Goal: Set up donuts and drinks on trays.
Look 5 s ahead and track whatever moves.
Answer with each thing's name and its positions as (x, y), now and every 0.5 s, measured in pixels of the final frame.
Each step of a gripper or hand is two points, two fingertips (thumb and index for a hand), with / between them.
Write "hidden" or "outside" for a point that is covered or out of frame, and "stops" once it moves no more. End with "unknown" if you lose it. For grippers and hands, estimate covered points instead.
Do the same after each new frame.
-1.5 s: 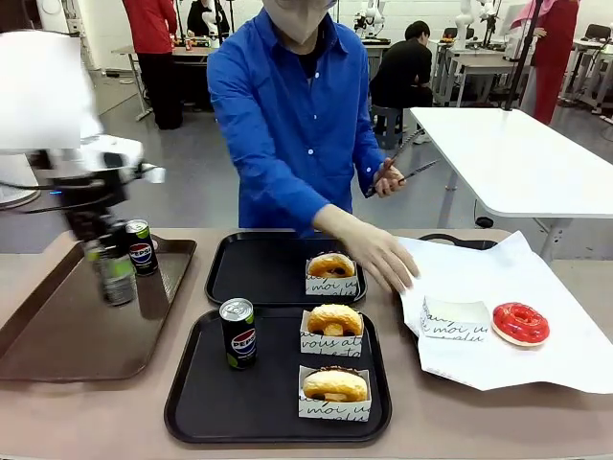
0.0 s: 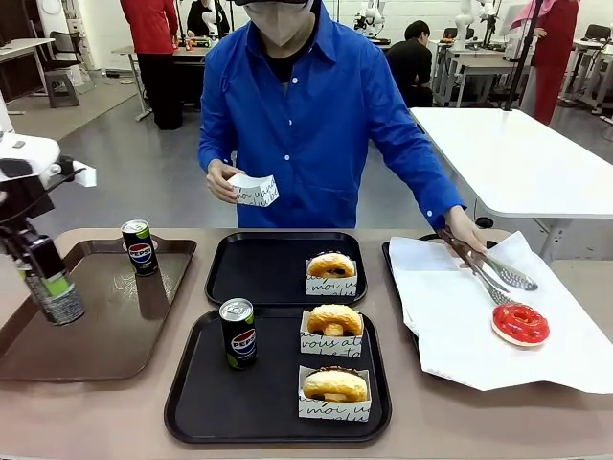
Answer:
black Pepsi can: (55, 292) (119, 277) (167, 265) (207, 251) (225, 248) (210, 257) (70, 301) (92, 288) (181, 246) (219, 240) (232, 252)
red glazed donut: (520, 324) (521, 328) (467, 283) (338, 174) (286, 185) (313, 217) (321, 238) stops
white paper box with lettering: (254, 189) (256, 190) (263, 197) (278, 206) (286, 203) (313, 231) (322, 250) stops
metal tongs: (485, 263) (495, 276) (456, 248) (362, 173) (336, 176) (373, 150) (403, 146) (394, 152) (378, 151) (373, 152) (381, 154)
hand on the left: (244, 172)/(239, 192) (247, 174)/(241, 193) (253, 181)/(248, 199) (263, 189)/(262, 207) (267, 186)/(269, 202) (294, 218)/(298, 229) (288, 227)/(290, 240) (231, 195)/(225, 199) outside outside outside
hand on the right: (484, 250)/(475, 264) (492, 269)/(480, 276) (458, 243)/(450, 250) (379, 171)/(383, 186) (351, 168)/(347, 185) (383, 159)/(382, 177) (398, 157)/(393, 174) (378, 162)/(375, 177) (358, 160)/(359, 174) (352, 160)/(351, 176) (361, 162)/(359, 178)
robot's left gripper: (55, 293)/(37, 281) (127, 279)/(110, 264) (178, 262)/(161, 248) (215, 252)/(199, 240) (233, 253)/(218, 240) (216, 262)/(201, 249) (65, 306)/(54, 291) (93, 290)/(82, 274) (192, 245)/(178, 231) (228, 244)/(213, 233) (241, 259)/(226, 248)

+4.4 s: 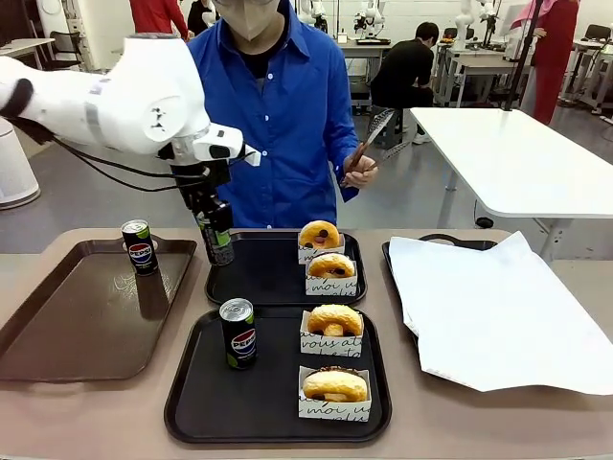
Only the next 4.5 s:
black Pepsi can: (216, 238) (229, 250) (235, 255) stops
metal tongs: (372, 151) (380, 153) (388, 158) (395, 161) (397, 162) (397, 162) (396, 162) stops
hand on the right: (351, 160)/(350, 175) (359, 161)/(358, 177) (368, 164)/(367, 180) (374, 166)/(373, 183) (376, 167)/(375, 184) (376, 167)/(375, 184) (375, 167)/(374, 184) stops
robot's left gripper: (224, 242)/(209, 230) (239, 257)/(224, 246) (246, 258)/(228, 244) (249, 257)/(225, 238) (245, 241)/(215, 223) (185, 256)/(148, 239) (143, 263)/(105, 251) (73, 215)/(47, 229) outside outside

